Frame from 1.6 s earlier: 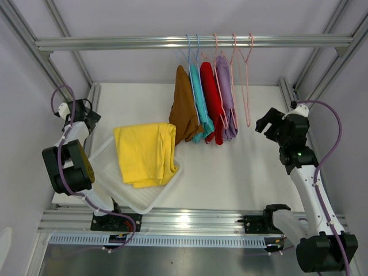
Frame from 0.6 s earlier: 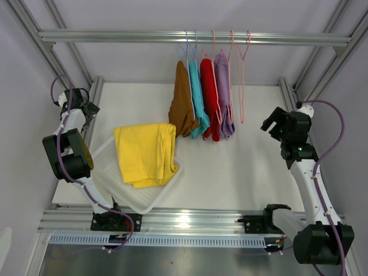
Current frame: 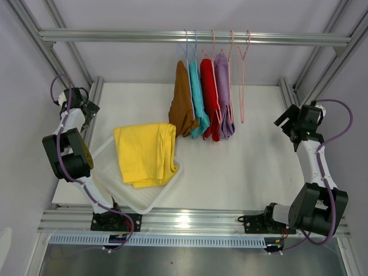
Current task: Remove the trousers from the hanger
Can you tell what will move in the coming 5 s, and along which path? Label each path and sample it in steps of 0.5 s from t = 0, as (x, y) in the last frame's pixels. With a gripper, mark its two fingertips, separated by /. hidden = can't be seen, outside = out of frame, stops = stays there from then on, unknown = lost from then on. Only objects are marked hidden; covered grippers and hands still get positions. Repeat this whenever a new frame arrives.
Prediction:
robot's left gripper: (84, 127)/(96, 113) (85, 128)/(96, 113) (90, 131)/(102, 117) (97, 123)/(109, 107) (138, 113)/(156, 110) (143, 119)/(161, 121) stops
robot's right gripper: (278, 121)/(291, 132) (276, 118)/(289, 129) (274, 118)/(287, 129) (267, 115)/(281, 124) (247, 94)/(260, 95) (191, 61)/(201, 56) (166, 81)/(175, 75) (168, 85)/(178, 79) (175, 81)/(185, 75) (182, 79)/(192, 73) (179, 83)/(188, 78)

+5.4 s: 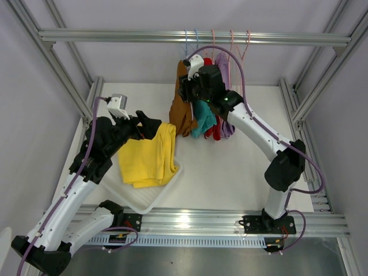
brown trousers: (182, 105) (180, 105) (178, 106) (179, 105) (175, 102) (179, 106) (182, 111) (182, 114) (175, 111) (172, 108) (171, 107)
light blue wire hanger: (187, 75) (185, 76) (183, 76) (182, 76) (179, 75) (177, 74) (175, 74) (173, 74) (166, 76) stops
robot's right gripper: (179, 92)/(185, 88) (179, 83)/(184, 81) (179, 83)/(181, 82) (175, 85)/(178, 84) (177, 87)/(177, 87) (176, 86)/(176, 86) (176, 76)/(176, 76) (175, 81)/(175, 81) (163, 85)/(164, 85) (153, 93)/(155, 92) (151, 94)/(153, 93)

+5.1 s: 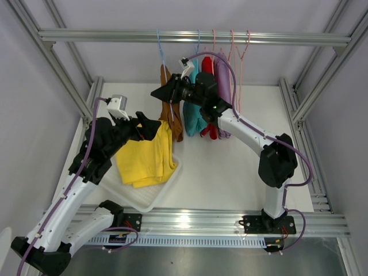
brown trousers: (171, 107) (172, 108) (169, 108) (168, 104) (169, 101) (180, 105) (187, 114) (190, 121) (191, 124) stops
light blue wire hanger: (165, 75) (167, 75) (164, 75) (164, 70) (168, 65) (178, 65) (188, 73) (194, 80) (195, 83) (196, 85) (197, 86)
robot's left gripper: (142, 120)/(160, 122) (142, 120)/(160, 122) (142, 120)/(160, 122) (142, 120)/(160, 122) (142, 120)/(160, 122) (147, 121)/(165, 126) (162, 132)/(181, 145) (171, 135)/(191, 146) (179, 133)/(200, 145) (182, 131)/(204, 143) (180, 127)/(202, 138)
robot's right gripper: (151, 94)/(154, 93) (156, 91)/(158, 91) (159, 91)/(159, 91) (159, 88)/(159, 88) (159, 76)/(159, 76) (174, 77)/(174, 77) (184, 90)/(184, 90) (191, 95)/(191, 95) (192, 98)/(192, 98) (193, 99)/(193, 99) (195, 99)/(195, 99)

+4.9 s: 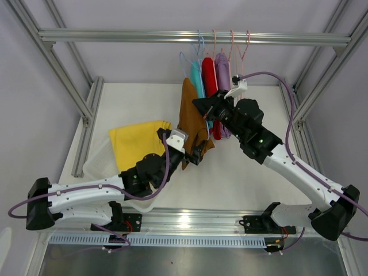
brown trousers: (193, 126) (193, 126) (193, 126) (193, 126) (192, 127) (189, 133) (170, 131) (136, 126) (114, 142) (111, 153) (116, 156)
light blue wire hanger: (197, 86) (197, 87) (198, 88) (198, 89) (197, 93) (194, 99) (190, 104) (192, 107) (194, 108) (196, 111) (197, 114)
robot's left gripper: (181, 128)/(203, 140) (182, 127)/(204, 137) (194, 132)/(203, 136) (198, 134)/(198, 134) (194, 134)/(194, 134) (184, 120)/(184, 120) (157, 101)/(157, 101) (107, 94)/(107, 94) (81, 103)/(81, 103) (89, 124)/(89, 124) (87, 127)/(87, 127)
robot's right gripper: (194, 99)/(194, 99) (194, 101)/(194, 101) (195, 102)/(195, 102) (195, 103)/(195, 103) (195, 107)/(195, 107) (195, 113)/(195, 113) (195, 120)/(195, 120) (197, 121)/(197, 121) (197, 122)/(197, 122) (198, 124)/(198, 124) (199, 127)/(199, 127)

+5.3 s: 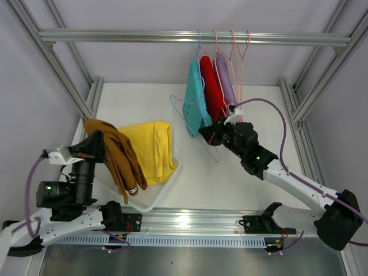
brown trousers: (118, 156) (130, 151) (141, 147) (145, 148) stops
light blue wire hanger: (198, 116) (206, 113) (209, 113) (216, 113) (241, 109) (284, 103) (278, 91) (272, 79) (260, 69) (245, 76) (245, 76)
robot's left gripper: (100, 127)/(100, 127) (123, 124)/(123, 124) (143, 111)/(147, 111) (130, 90)/(156, 91) (124, 101)/(150, 104) (126, 106)/(152, 111) (128, 121)/(152, 125) stops
robot's right gripper: (200, 129)/(200, 129) (208, 127)/(208, 127) (213, 127)/(213, 127) (217, 129)/(217, 129) (241, 130)/(241, 130) (288, 128)/(288, 128) (271, 113)/(271, 113) (271, 92)/(271, 92) (259, 82)/(259, 82) (244, 90)/(244, 90) (239, 94)/(247, 95)

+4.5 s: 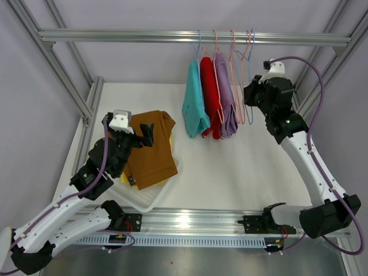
teal trousers: (195, 102) (195, 102) (195, 102) (195, 102) (195, 102) (195, 102) (195, 102) (194, 103) (189, 105) (191, 110) (194, 116)
light blue wire hanger: (199, 74) (199, 74) (199, 74) (199, 74) (199, 74) (199, 74) (199, 74) (197, 74) (190, 74) (188, 73) (187, 73)
robot's right gripper: (245, 89)/(245, 89) (240, 94)/(246, 94) (254, 106)/(269, 107) (227, 85)/(239, 83) (197, 88)/(207, 85) (192, 88)/(202, 85) (188, 94)/(196, 91) (190, 94)/(193, 93) (191, 91)/(191, 91) (192, 88)/(192, 88) (194, 83)/(194, 83)

